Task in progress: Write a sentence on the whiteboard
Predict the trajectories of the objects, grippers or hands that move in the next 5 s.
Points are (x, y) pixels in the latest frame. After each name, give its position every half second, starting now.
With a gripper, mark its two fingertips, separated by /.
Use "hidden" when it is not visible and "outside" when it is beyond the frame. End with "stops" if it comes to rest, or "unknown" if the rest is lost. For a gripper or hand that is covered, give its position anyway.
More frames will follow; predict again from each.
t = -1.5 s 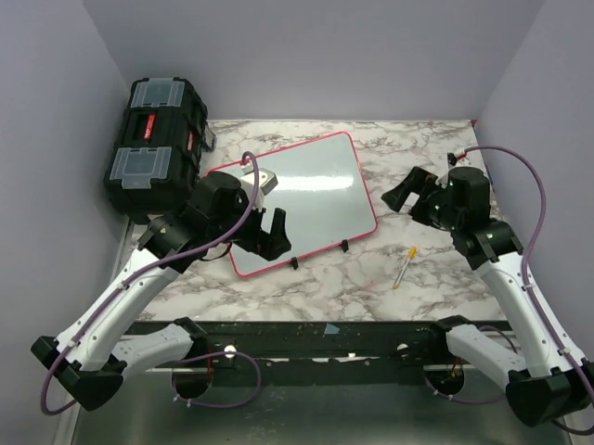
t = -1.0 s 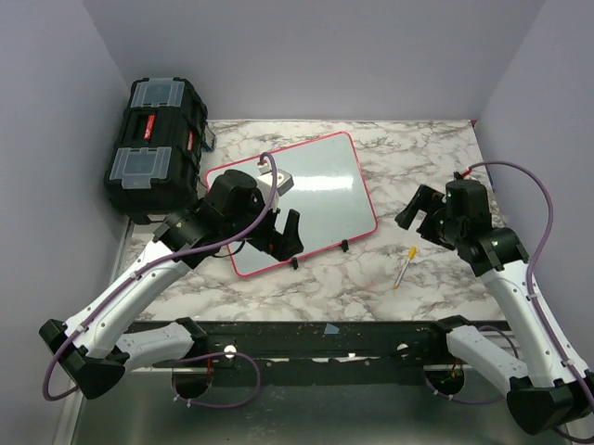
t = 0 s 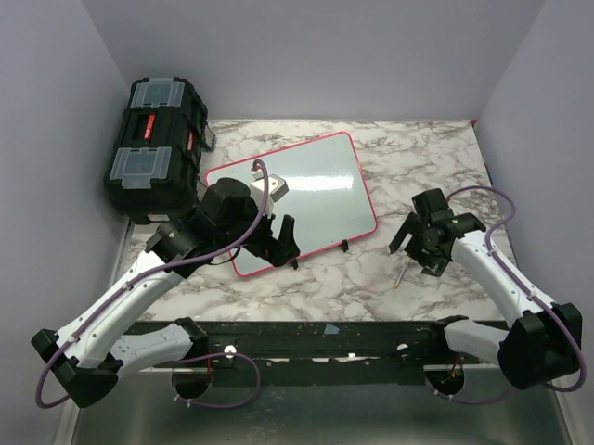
white marker: (404, 269) (403, 269) (402, 268) (401, 262) (390, 231) (371, 213) (357, 210) (348, 211) (340, 207) (335, 194) (332, 180)
yellow marker cap: hidden hidden hidden hidden hidden (369, 189) (351, 185) (341, 188) (334, 190) hidden hidden
robot's left gripper: (274, 235)/(300, 252) (271, 238)/(297, 254) (268, 240)/(294, 255) (269, 239)/(295, 254) (278, 215)/(305, 229) (305, 190)/(332, 200) (323, 193)/(347, 196) (330, 198)/(348, 196) (336, 196)/(346, 194) (335, 192)/(337, 192) (321, 157)/(323, 156)
robot's right gripper: (395, 251)/(423, 270) (398, 263)/(417, 276) (401, 266)/(409, 271) (405, 265)/(406, 265) (394, 227)/(394, 227) (368, 214)/(369, 214) (354, 209)/(354, 209) (344, 214)/(344, 214) (343, 214)/(343, 214) (333, 215)/(355, 204) (342, 173)/(355, 173)

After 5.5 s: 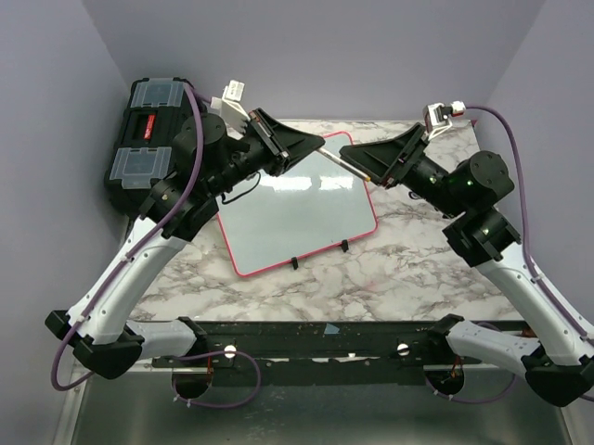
white marker: (338, 160) (336, 142) (335, 142) (336, 147) (336, 146) (338, 143) (336, 149) (334, 151) (333, 155) (332, 159) (329, 175)
yellow marker cap: hidden hidden hidden hidden hidden hidden hidden (304, 137) (303, 141) (301, 146) (295, 162)
robot's left gripper: (320, 139)/(321, 137) (315, 123)/(316, 122) (317, 123)/(318, 122) (321, 129)/(322, 128) (320, 128)/(322, 126) (323, 123)/(325, 121) (305, 139)/(316, 129) (295, 142)/(301, 136) (302, 137)/(305, 134) (303, 138)/(303, 136) (298, 156)/(298, 154)
robot's right gripper: (343, 147)/(343, 153) (339, 141)/(337, 147) (333, 141)/(332, 146) (331, 141)/(331, 145) (330, 141)/(330, 143) (332, 138)/(332, 139) (331, 145)/(331, 146) (328, 147)/(328, 148) (324, 150)/(324, 151) (322, 154)/(322, 154) (320, 170)/(321, 171)

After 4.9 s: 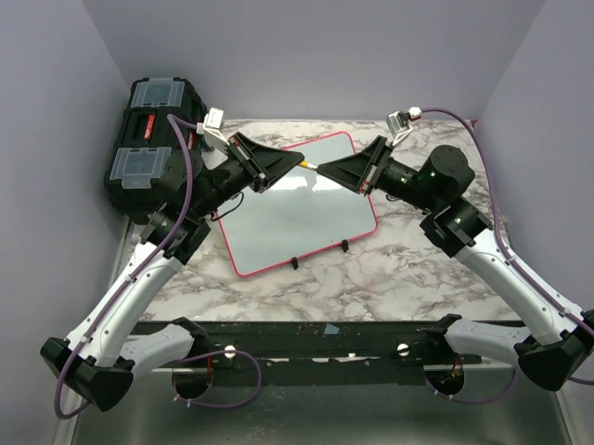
white marker: (329, 173) (333, 181) (344, 187) (361, 187) (375, 195) (380, 200) (381, 201) (379, 188) (367, 184) (360, 180) (353, 179)
yellow marker cap: (299, 162) (280, 165) (260, 175) (296, 240) (317, 269) (325, 270) stops
robot's left gripper: (298, 153)/(299, 151) (268, 146)/(269, 143) (260, 170)/(261, 168) (296, 234)/(298, 233) (317, 266)/(320, 266) (326, 266)/(329, 266) (320, 263)/(338, 266) (295, 221)/(320, 226) (244, 168)/(273, 168) (235, 150)/(262, 146) (225, 160)/(251, 153)
robot's right gripper: (320, 168)/(321, 168) (331, 176)/(332, 177) (338, 183)/(338, 184) (354, 183)/(355, 183) (367, 189)/(369, 190) (372, 195)/(373, 196) (372, 196)/(373, 197) (372, 184)/(374, 185) (360, 178)/(361, 179) (350, 175)/(351, 176) (344, 175)/(346, 176)

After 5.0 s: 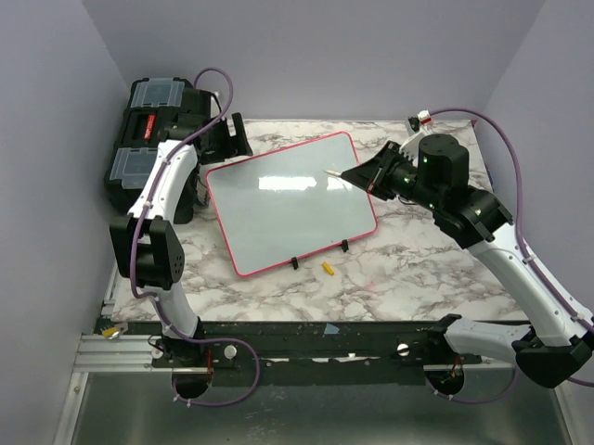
red-framed whiteboard: (293, 202) (294, 205) (295, 207) (296, 209) (296, 209) (296, 209) (299, 208) (300, 208) (304, 209) stops
white marker: (353, 179) (354, 180) (355, 182) (355, 184) (348, 184) (345, 184) (342, 184) (328, 195) (315, 213) (297, 222) (284, 222)
yellow marker cap: (328, 268) (328, 268) (329, 268) (330, 268) (330, 268) (330, 268) (339, 266) (344, 264) stops
robot's left gripper: (225, 159)/(251, 153) (226, 175)/(251, 169) (233, 190)/(258, 186) (235, 175)/(256, 172) (247, 184)/(260, 181) (256, 186)/(263, 184) (263, 184)/(264, 184) (267, 183)/(269, 183) (273, 190)/(274, 190) stops
robot's right gripper: (344, 175)/(346, 176) (345, 176)/(347, 177) (347, 181)/(349, 181) (346, 181)/(348, 181) (339, 180)/(340, 181) (336, 181)/(338, 182) (334, 181)/(336, 182) (320, 191)/(322, 191) (309, 210)/(311, 209) (287, 223)/(289, 221) (274, 216)/(276, 215)

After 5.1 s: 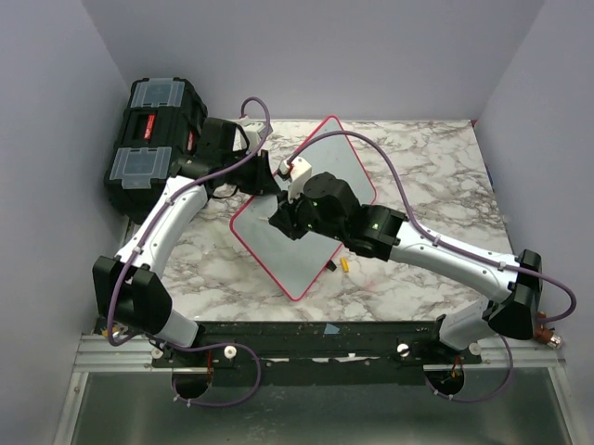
white marker: (281, 222) (277, 222) (274, 224) (271, 230) (274, 231) (277, 233) (279, 235) (275, 237) (279, 235) (289, 229) (298, 223)
robot's right gripper: (271, 219)/(273, 217) (267, 219)/(269, 217) (264, 223)/(266, 221) (262, 228)/(264, 227) (268, 227)/(270, 226) (272, 226)/(273, 224) (272, 234)/(274, 232) (270, 240)/(272, 239) (270, 228)/(272, 227) (293, 215)/(295, 214) (296, 217)/(298, 215)

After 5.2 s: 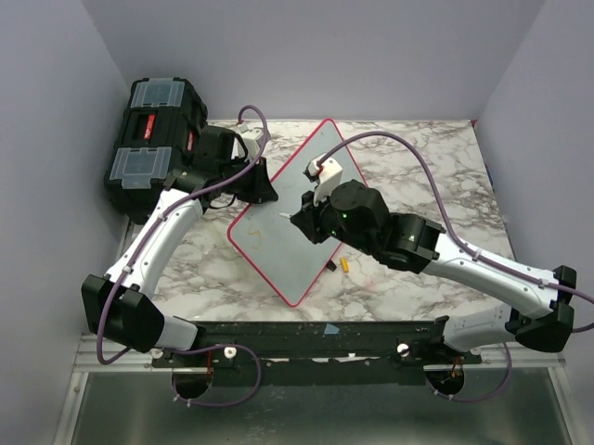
white marker: (302, 221) (291, 224) (283, 226) (279, 227) (279, 228) (279, 230) (278, 228) (282, 227) stops
robot's right gripper: (293, 216)/(295, 215) (279, 222)/(281, 220) (273, 222)/(275, 221) (271, 224)/(272, 222) (277, 233)/(279, 232) (276, 232)/(277, 231) (269, 225)/(271, 223) (271, 216)/(273, 214) (281, 227)/(282, 225) (281, 227)/(283, 225) (279, 222)/(281, 221)

